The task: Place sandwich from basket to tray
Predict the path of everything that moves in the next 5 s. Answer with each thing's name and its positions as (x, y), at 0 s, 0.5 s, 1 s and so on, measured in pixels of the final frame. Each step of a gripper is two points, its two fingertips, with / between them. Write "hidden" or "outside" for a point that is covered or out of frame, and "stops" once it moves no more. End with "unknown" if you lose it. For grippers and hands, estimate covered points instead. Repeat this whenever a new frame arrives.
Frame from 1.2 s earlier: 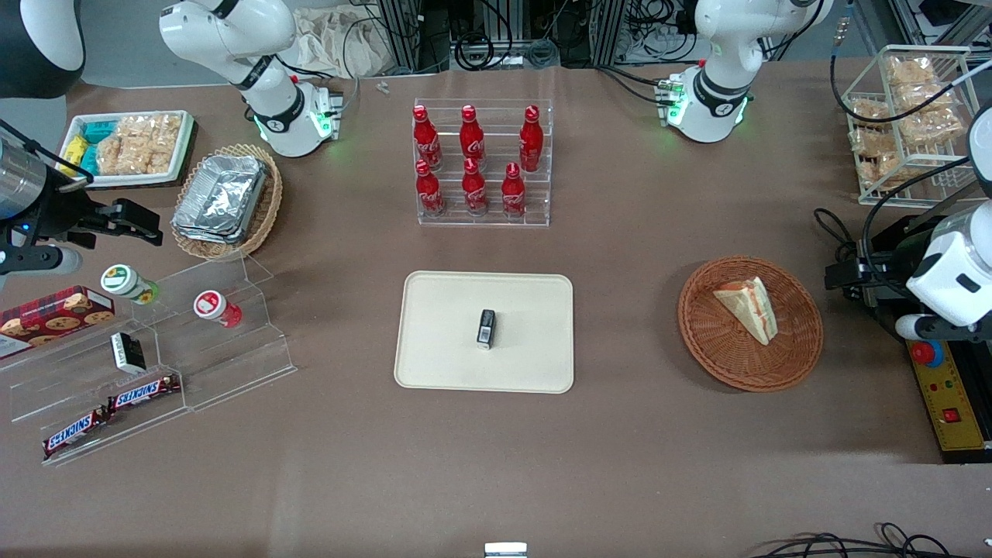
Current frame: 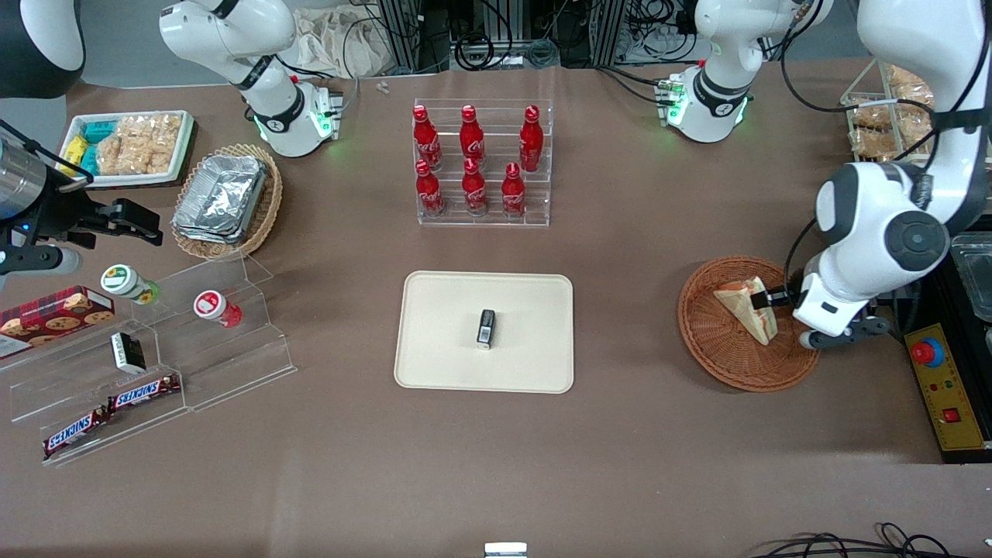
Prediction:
wrapped triangular sandwich: (749, 307) (749, 307) (749, 307) (757, 301) (754, 298) (680, 306) (566, 321) hidden hidden (558, 327) (558, 327)
gripper: (761, 310)/(803, 299) (744, 312)/(780, 296) (736, 316)/(769, 300) (749, 312)/(764, 304) (766, 300)/(779, 293) (674, 288)/(683, 286) (560, 317)/(569, 317) (555, 324)/(563, 325) (543, 328)/(578, 330) (609, 329)/(657, 331) (738, 293)/(797, 288)

